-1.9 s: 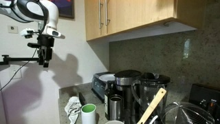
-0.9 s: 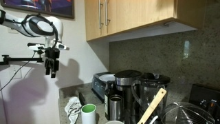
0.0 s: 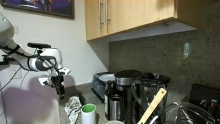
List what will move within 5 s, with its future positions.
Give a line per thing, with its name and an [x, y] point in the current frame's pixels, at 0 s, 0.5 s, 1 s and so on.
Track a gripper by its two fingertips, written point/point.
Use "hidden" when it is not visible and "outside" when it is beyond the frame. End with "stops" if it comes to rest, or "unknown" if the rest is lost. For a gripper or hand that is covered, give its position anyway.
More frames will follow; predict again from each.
gripper: [63, 99]/[59, 94] [64, 101]/[61, 96] [67, 104]/[64, 98] [73, 101]/[70, 95] [72, 103]/[70, 98] [75, 110]/[73, 105] [77, 108]/[74, 104] [78, 107]/[75, 103] [80, 105]/[78, 102] [82, 105]/[79, 102] [84, 104]/[81, 101]

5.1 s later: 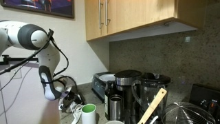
white striped cloth: [76, 110] [76, 110] [77, 110] [77, 108] [79, 104] [80, 100] [86, 95] [93, 89] stops
glass toaster oven door with black handle: [90, 98] [90, 98] [90, 98] [91, 96] [91, 94] [92, 92] [95, 90] [98, 89] stops
gripper: [84, 104]/[82, 101] [85, 103]/[83, 101] [86, 103]/[84, 100] [87, 99]/[85, 97] [88, 93]/[86, 91] [89, 90]/[87, 88] [94, 84]/[92, 82] [101, 79]/[98, 78] [99, 80]/[96, 78] [99, 79]/[96, 78] [98, 79]/[95, 77]

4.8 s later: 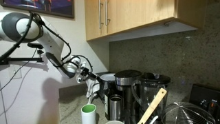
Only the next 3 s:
white striped cloth: [92, 88] [92, 89] [92, 93] [91, 96] stops
gripper: [99, 79]/[96, 77] [96, 78]/[93, 76] [93, 76]/[91, 74] [91, 75]/[88, 73] [86, 76]/[83, 75] [77, 78]/[74, 77] [69, 81]/[68, 80]

